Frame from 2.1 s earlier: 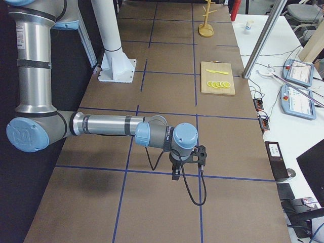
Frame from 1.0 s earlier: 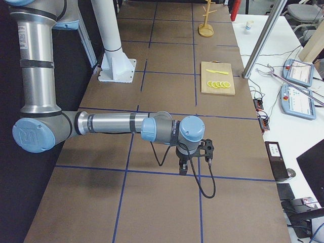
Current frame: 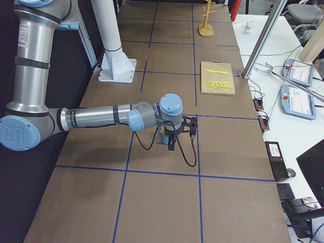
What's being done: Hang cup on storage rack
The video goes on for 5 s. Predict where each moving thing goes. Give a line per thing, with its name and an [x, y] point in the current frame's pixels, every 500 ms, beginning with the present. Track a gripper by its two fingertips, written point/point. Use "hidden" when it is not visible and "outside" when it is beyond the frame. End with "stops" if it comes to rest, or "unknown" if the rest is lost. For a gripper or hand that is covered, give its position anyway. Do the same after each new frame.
blue cup with yellow interior: [168, 136] [168, 136] [168, 136] [168, 136] [168, 135] [173, 115] [177, 98] [177, 85] [177, 72] [178, 66] [179, 66]
robot's right gripper: [175, 131]/[173, 147] [172, 131]/[169, 145] [172, 130]/[171, 144] [169, 132]/[167, 145] [168, 137]/[167, 140] [168, 122]/[168, 122] [176, 96]/[175, 97] [174, 71]/[173, 72] [173, 67]/[173, 68] [177, 66]/[177, 67] [178, 65]/[176, 67]

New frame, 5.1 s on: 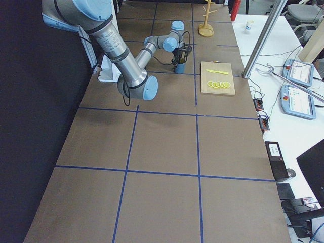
blue cup with yellow interior: [179, 66] [179, 66] [179, 66] [179, 66] [179, 66] [179, 66] [179, 66] [179, 66] [180, 66] [186, 57] [198, 42]
robot's left gripper: outside outside outside/[179, 1] [185, 20]/[178, 22] [187, 37]/[178, 39] [182, 52]/[173, 54] [178, 59]/[169, 61] [181, 60]/[172, 62] [179, 62]/[174, 63] [180, 59]/[178, 59] [193, 44]/[192, 45]
robot's right gripper: [178, 64]/[176, 67] [183, 57]/[178, 65] [189, 64]/[184, 73] [198, 85]/[196, 96] [201, 112]/[204, 126] [202, 124]/[205, 139] [202, 125]/[205, 140] [202, 125]/[205, 140] [201, 125]/[205, 140] [201, 124]/[204, 140] [201, 128]/[203, 144]

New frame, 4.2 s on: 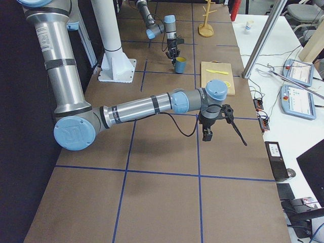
blue cup with yellow interior: [180, 65] [192, 50] [203, 34] [214, 20] [221, 10] [223, 7] [223, 6] [222, 5] [219, 5] [216, 5] [214, 5]
robot's left gripper: [178, 62]/[175, 63] [186, 53]/[184, 53] [199, 37]/[198, 37] [208, 21]/[208, 21] [216, 10]/[217, 8] [219, 2]/outside [222, 3]/[223, 0] [224, 1]/outside outside outside [214, 1]/outside
robot's right gripper: [201, 124]/[204, 140] [201, 125]/[204, 141] [201, 129]/[204, 145] [201, 132]/[203, 148] [202, 132]/[205, 148] [203, 128]/[206, 145] [204, 126]/[207, 142] stops

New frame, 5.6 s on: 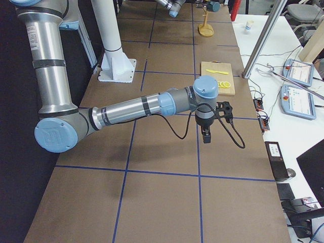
robot's left gripper: [212, 3]/outside [209, 5]/outside [203, 0]/outside outside outside outside outside outside outside outside outside
robot's right gripper: [203, 125]/[206, 141] [203, 125]/[206, 142] [202, 126]/[205, 143] [201, 128]/[203, 145] [199, 130]/[201, 147] [198, 133]/[199, 150] [196, 137]/[197, 154] [195, 141]/[195, 158] [190, 145]/[189, 163] [180, 153]/[179, 172] [175, 160]/[173, 179]

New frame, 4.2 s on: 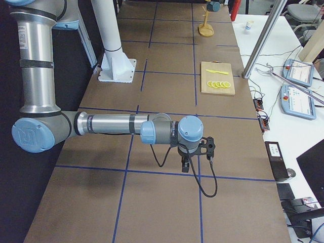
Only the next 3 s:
robot's right gripper: [186, 149]/[185, 167] [177, 157]/[174, 176] [175, 161]/[172, 179] stops

